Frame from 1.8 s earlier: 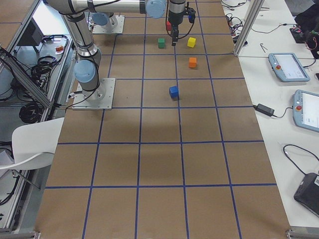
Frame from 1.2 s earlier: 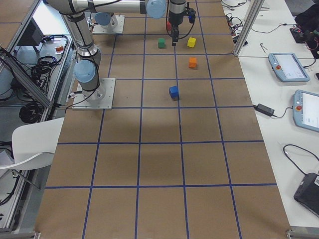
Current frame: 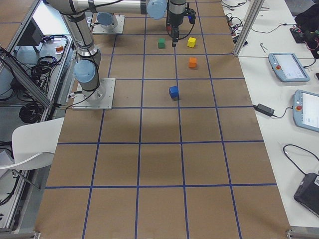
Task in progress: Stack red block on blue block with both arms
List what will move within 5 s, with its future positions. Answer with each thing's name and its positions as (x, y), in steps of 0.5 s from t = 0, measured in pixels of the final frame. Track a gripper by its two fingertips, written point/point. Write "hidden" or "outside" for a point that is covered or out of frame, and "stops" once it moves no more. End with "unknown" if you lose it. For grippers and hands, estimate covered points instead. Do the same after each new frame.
red block: (170, 26) hidden hidden hidden hidden (177, 51) stops
robot's left gripper: (170, 19)/(168, 25) (172, 21)/(170, 25) (176, 18)/(176, 22) (176, 31)/(177, 35) (178, 43)/(178, 48) (178, 46)/(178, 51) (180, 30)/(181, 37) (175, 6)/(174, 12) outside/(168, 0) outside outside
robot's right gripper: (172, 36)/(174, 46) (172, 36)/(174, 46) (172, 37)/(174, 46) (172, 37)/(174, 47) (171, 38)/(173, 48) (171, 38)/(173, 48) (171, 38)/(173, 48) (172, 37)/(173, 47) (177, 39)/(178, 49) (181, 39)/(182, 48) (182, 38)/(183, 47)

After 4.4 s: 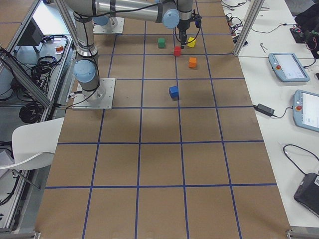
red block: (177, 51) (177, 51) (177, 51) (177, 51) (177, 51) (177, 51) (178, 46) (177, 52) (176, 63) (175, 73) (175, 79)
robot's right gripper: (181, 39)/(182, 48) (182, 38)/(183, 47) (181, 39)/(181, 48) (179, 42)/(178, 51) (177, 45)/(177, 53) (177, 48)/(176, 53) (178, 43)/(177, 48) (178, 45)/(178, 50) (173, 59)/(174, 65) (173, 71)/(175, 77) (174, 77)/(177, 83)

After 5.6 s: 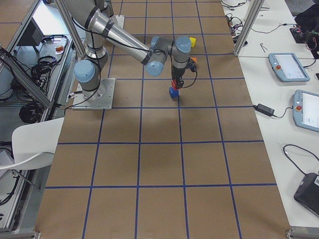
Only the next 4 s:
robot's right gripper: (174, 82)/(177, 88) (175, 84)/(178, 90) (175, 84)/(177, 90) (174, 84)/(177, 91) (173, 84)/(176, 91) (169, 74)/(172, 85) (169, 55)/(170, 66) (169, 41)/(170, 51) (169, 37)/(170, 47)

